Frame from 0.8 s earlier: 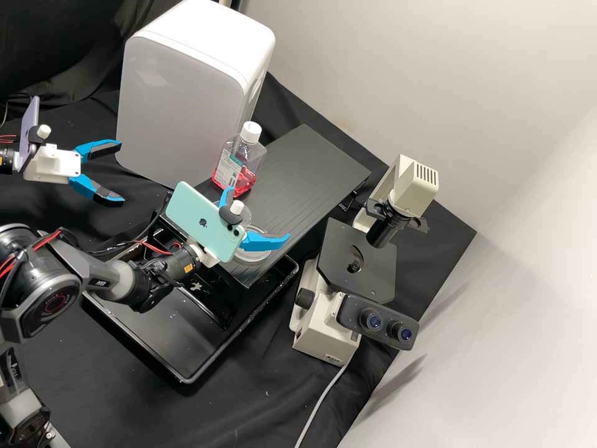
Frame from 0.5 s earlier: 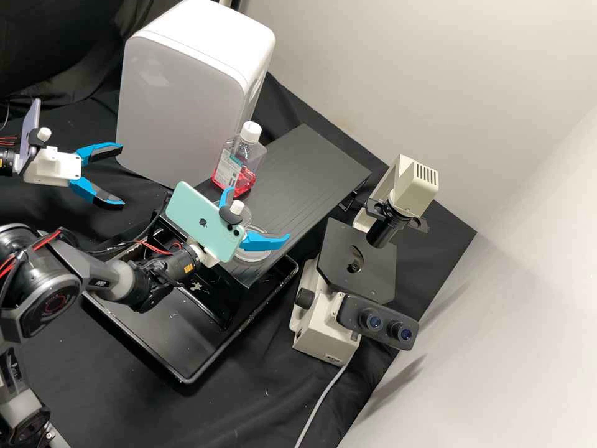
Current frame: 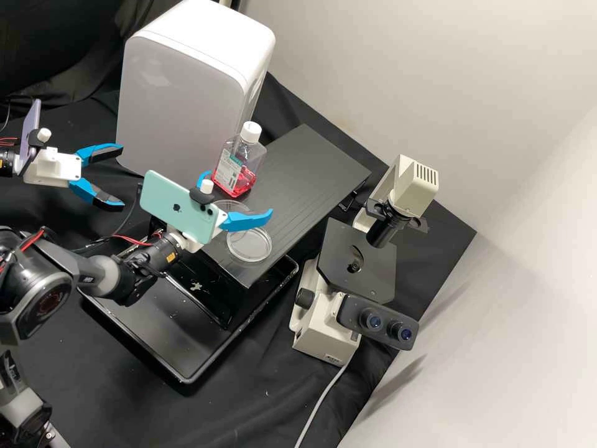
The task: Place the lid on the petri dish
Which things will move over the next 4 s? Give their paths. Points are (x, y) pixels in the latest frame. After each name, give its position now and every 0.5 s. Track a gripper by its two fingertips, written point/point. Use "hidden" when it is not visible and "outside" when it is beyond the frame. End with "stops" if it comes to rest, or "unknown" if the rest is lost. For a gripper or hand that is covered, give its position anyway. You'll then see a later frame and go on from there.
clear petri dish lid with yellow tape: (229, 215) (229, 215) (229, 215) (229, 215) (232, 216) (238, 217) (247, 221) (250, 222) (250, 226)
right gripper: (212, 172)/(272, 210) (201, 186)/(261, 220) (197, 190)/(258, 225) (204, 193)/(264, 229) (211, 195)/(267, 229) (219, 198)/(266, 226) (231, 200)/(267, 224) (234, 202)/(268, 226) (235, 205)/(268, 231)

